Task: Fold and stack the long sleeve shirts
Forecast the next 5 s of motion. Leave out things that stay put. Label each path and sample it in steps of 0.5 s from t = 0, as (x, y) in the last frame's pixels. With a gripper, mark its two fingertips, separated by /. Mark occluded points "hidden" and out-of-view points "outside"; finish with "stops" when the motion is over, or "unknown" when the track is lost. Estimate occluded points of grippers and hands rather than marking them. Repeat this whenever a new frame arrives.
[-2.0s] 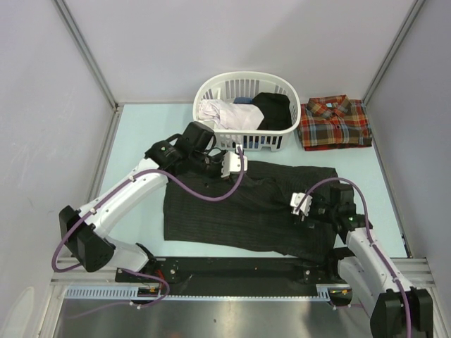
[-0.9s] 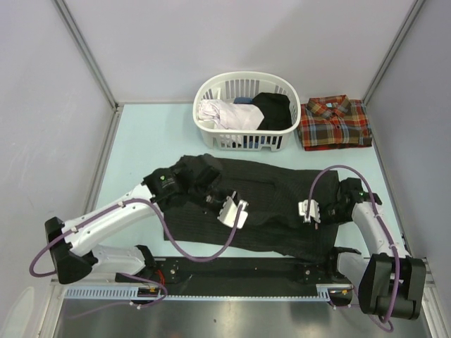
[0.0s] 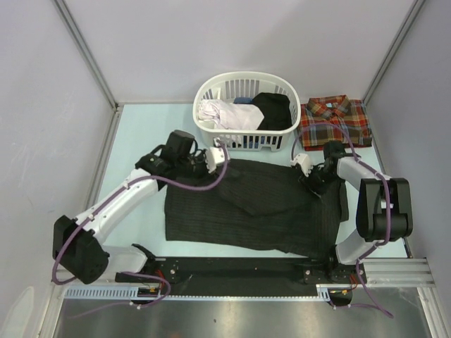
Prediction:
robot's left gripper: (216, 178)/(216, 178) (199, 178)/(201, 180) (174, 168)/(183, 173) (179, 177)/(179, 177) (170, 173)/(177, 173) (186, 211)/(187, 221) (180, 227)/(180, 235) (183, 226)/(182, 238) (183, 232)/(180, 246) (184, 236)/(183, 236) (183, 227)/(183, 227)
robot's right gripper: (308, 196)/(311, 191) (312, 176)/(316, 170) (314, 175)/(320, 170) (309, 184)/(315, 179) (312, 167)/(319, 161) (320, 220)/(323, 210) (322, 234)/(324, 226) (334, 217)/(337, 198) (333, 245)/(328, 224) (325, 240)/(325, 240) (331, 216)/(331, 216)

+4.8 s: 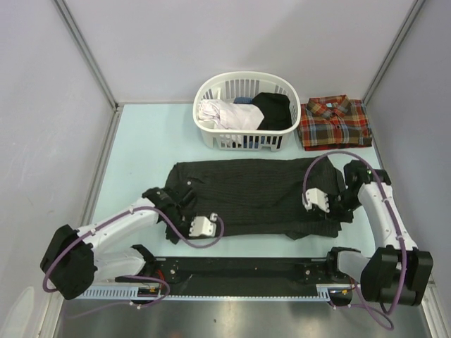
dark pinstriped long sleeve shirt: (255, 198) (255, 196) (254, 194) (254, 193) (254, 193) (253, 192) (252, 190) (251, 188) (250, 187) (247, 186) (246, 186)
robot's left gripper: (182, 238)/(182, 238) (182, 211)/(182, 216) (197, 192)/(198, 204) (244, 202)/(244, 214) (234, 201)/(237, 211) (230, 202)/(231, 204) (227, 200)/(229, 205) (254, 191)/(258, 205) (267, 201)/(267, 202) (257, 188)/(257, 188) (257, 187)/(257, 187)
robot's right gripper: (331, 222)/(331, 222) (324, 202)/(324, 196) (334, 199)/(336, 190) (324, 223)/(324, 216) (318, 234)/(317, 224) (319, 215)/(319, 215) (314, 194)/(314, 194) (306, 177)/(306, 177) (300, 165)/(300, 165) (301, 159)/(307, 151) (307, 205)/(307, 201)

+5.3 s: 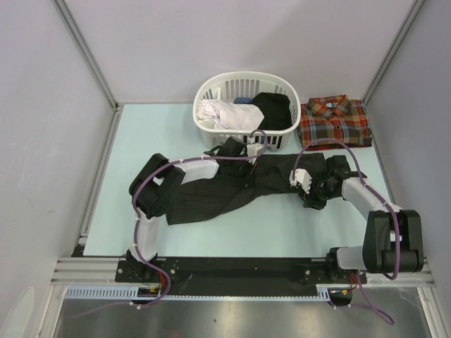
dark pinstriped long sleeve shirt: (247, 185) (247, 185) (247, 185) (247, 185) (247, 185) (247, 190) (251, 199) stops
robot's left gripper: (256, 186)/(256, 186) (256, 186)/(256, 186) (256, 186)/(256, 186) (255, 186)/(255, 186) (256, 187)/(256, 187) (265, 212)/(265, 212) (257, 225)/(258, 237) (252, 182)/(257, 210) (266, 165)/(272, 193) (275, 169)/(276, 184) (260, 154)/(260, 154)
robot's right gripper: (304, 205)/(305, 201) (303, 199)/(305, 192) (300, 194)/(302, 188) (305, 188)/(305, 188) (313, 198)/(313, 198) (333, 189)/(333, 189) (343, 195)/(343, 195) (323, 184)/(323, 184) (302, 169)/(302, 169) (286, 169)/(286, 169) (284, 164)/(294, 143)

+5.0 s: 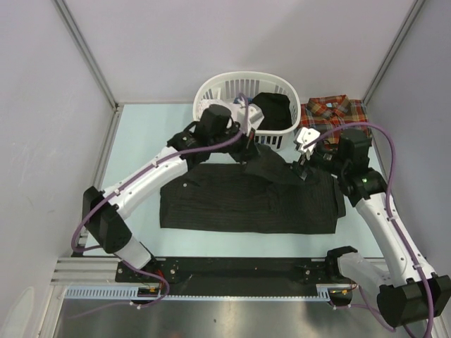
robot's left gripper: (262, 156)/(262, 156) (259, 147)/(259, 147) (258, 154)/(258, 154) (216, 126)/(229, 124) (244, 141)/(248, 167) (251, 151)/(254, 164) (240, 118)/(240, 118) (252, 112)/(252, 112) (244, 142)/(244, 142) (214, 192)/(214, 192) (198, 189)/(198, 189)
robot's right gripper: (283, 163)/(293, 143) (262, 178)/(271, 154) (261, 160)/(261, 160) (266, 156)/(266, 156) (264, 160)/(264, 160) (256, 158)/(256, 158) (279, 153)/(286, 142) (286, 182)/(287, 181) (293, 186)/(293, 185) (299, 193)/(300, 193) (314, 199)/(314, 199)

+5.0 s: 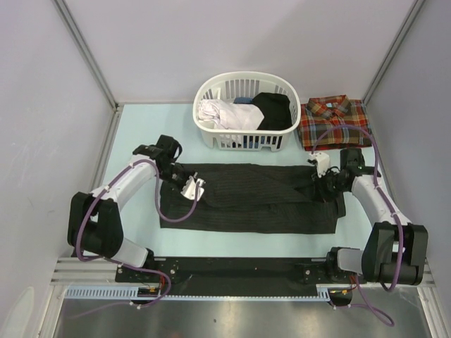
robot's left gripper: (198, 189)/(198, 189) (189, 183)/(184, 194) (191, 182)/(190, 199) (188, 193)/(189, 207) (186, 162)/(197, 180) (159, 155)/(176, 157) (161, 175)/(171, 173) (161, 171)/(171, 169) (161, 171)/(172, 169) (166, 168)/(177, 168) (178, 170)/(178, 170)
robot's right gripper: (314, 199)/(314, 199) (314, 195)/(316, 194) (293, 193)/(296, 190) (299, 200)/(300, 199) (297, 187)/(302, 181) (260, 188)/(263, 181) (210, 205)/(211, 197) (171, 217)/(172, 207) (167, 228)/(168, 215) (170, 228)/(170, 220) (171, 220)/(171, 220)

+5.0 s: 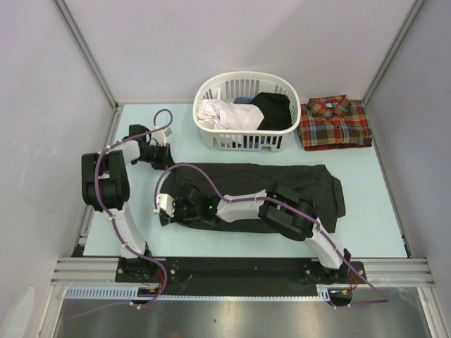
dark pinstriped long sleeve shirt: (252, 199) (256, 198) (268, 198) (279, 198) (285, 199) (287, 199) (289, 200) (290, 200) (290, 200) (290, 200) (286, 204)
robot's left gripper: (178, 170)/(178, 170) (188, 166)/(188, 166) (225, 168)/(225, 168) (258, 171)/(258, 171) (266, 176)/(266, 176) (272, 177)/(272, 177) (274, 188)/(276, 188) (252, 154)/(263, 165) (231, 172)/(232, 189) (241, 177)/(234, 194) (237, 203)/(236, 204)
robot's right gripper: (171, 220)/(171, 220) (176, 212)/(176, 212) (214, 206)/(214, 206) (252, 213)/(252, 213) (263, 219)/(263, 219) (269, 220)/(269, 220) (276, 224)/(276, 224) (289, 206)/(297, 188) (291, 192)/(298, 187) (294, 195)/(300, 192) (285, 201)/(290, 196)

